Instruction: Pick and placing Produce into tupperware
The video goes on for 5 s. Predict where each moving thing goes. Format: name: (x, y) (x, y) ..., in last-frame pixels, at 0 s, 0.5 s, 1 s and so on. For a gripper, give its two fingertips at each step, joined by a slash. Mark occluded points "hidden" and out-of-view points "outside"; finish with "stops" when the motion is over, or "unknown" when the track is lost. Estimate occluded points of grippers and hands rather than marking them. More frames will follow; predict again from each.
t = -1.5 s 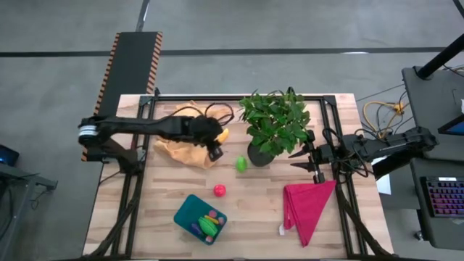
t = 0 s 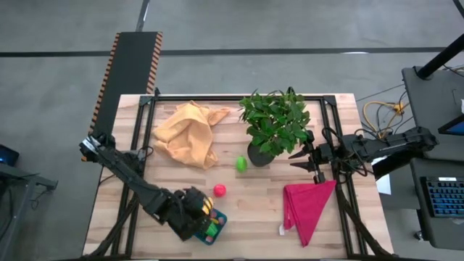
yellow toy banana: (205, 207) (201, 209) (197, 212) (193, 212) stops
robot's left gripper: (204, 212)/(207, 216) (198, 221)/(202, 225) (194, 218)/(199, 223) (199, 208)/(205, 218) (209, 166)/(216, 177) (214, 148)/(223, 157) (227, 140)/(234, 151) (229, 139)/(237, 149) (230, 142)/(242, 151) (238, 156)/(248, 164) (239, 158)/(249, 166)

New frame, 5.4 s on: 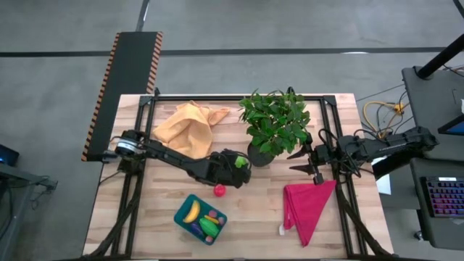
light green toy fruit: (241, 162) (239, 161) (241, 159) (242, 156) (243, 154) (243, 153) (244, 153) (243, 154) stops
robot's left gripper: (237, 157)/(248, 163) (235, 158)/(246, 162) (234, 160)/(245, 164) (238, 162)/(249, 166) (242, 159)/(248, 171) (241, 157)/(244, 170) (241, 152)/(244, 165) (244, 149)/(247, 161) stops

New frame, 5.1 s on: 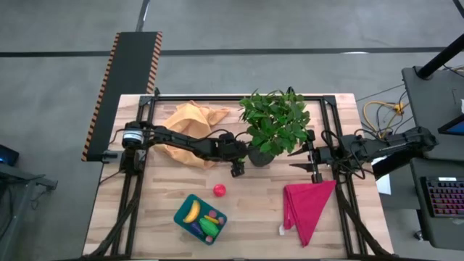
robot's left gripper: (242, 148)/(245, 160) (240, 144)/(246, 155) (232, 148)/(242, 154) (232, 150)/(243, 153) (232, 152)/(243, 155) (232, 153)/(244, 156) (233, 152)/(244, 155) (235, 149)/(246, 154) stops

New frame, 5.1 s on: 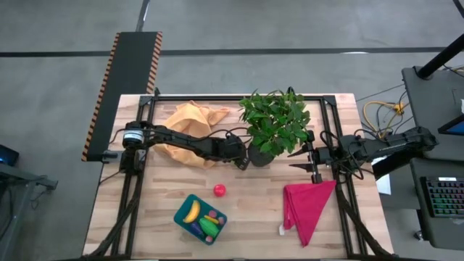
light green toy fruit: (236, 157) hidden hidden (223, 192) (206, 221) (196, 215) (195, 213) (196, 213) (200, 212) stops
robot's left gripper: (237, 150)/(243, 155) (234, 154)/(240, 160) (233, 160)/(240, 167) (223, 191)/(229, 198) (205, 219)/(208, 229) (194, 214)/(199, 223) (192, 212)/(198, 220) (192, 213)/(200, 224) (201, 201)/(207, 215) (212, 177)/(215, 193) (217, 177)/(215, 194)

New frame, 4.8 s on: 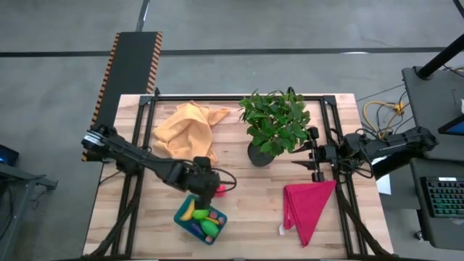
robot's left gripper: (215, 175)/(214, 194) (221, 179)/(219, 195) (223, 181)/(221, 197) (224, 182)/(222, 198) (224, 183)/(222, 198) (224, 185)/(222, 196) (223, 185)/(222, 196) (225, 184)/(223, 196) (216, 183)/(215, 195) (201, 197)/(202, 210) (193, 201)/(196, 215)

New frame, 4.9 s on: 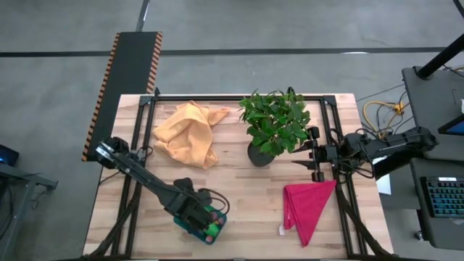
robot's left gripper: (194, 201)/(197, 214) (193, 199)/(197, 216) (228, 178)/(232, 192) (260, 190)/(259, 194) (233, 143)/(233, 143) (191, 132)/(191, 132) (180, 139)/(180, 139) (182, 145)/(182, 145) (182, 143)/(182, 143) (182, 145)/(182, 145) (183, 146)/(183, 146)
robot's right gripper: (291, 160)/(290, 153) (291, 160)/(290, 153) (293, 159)/(292, 152) (299, 154)/(298, 147) (305, 148)/(305, 141) (299, 152)/(299, 150) (292, 155)/(292, 155) (294, 155)/(294, 155) (290, 156)/(290, 156) stops

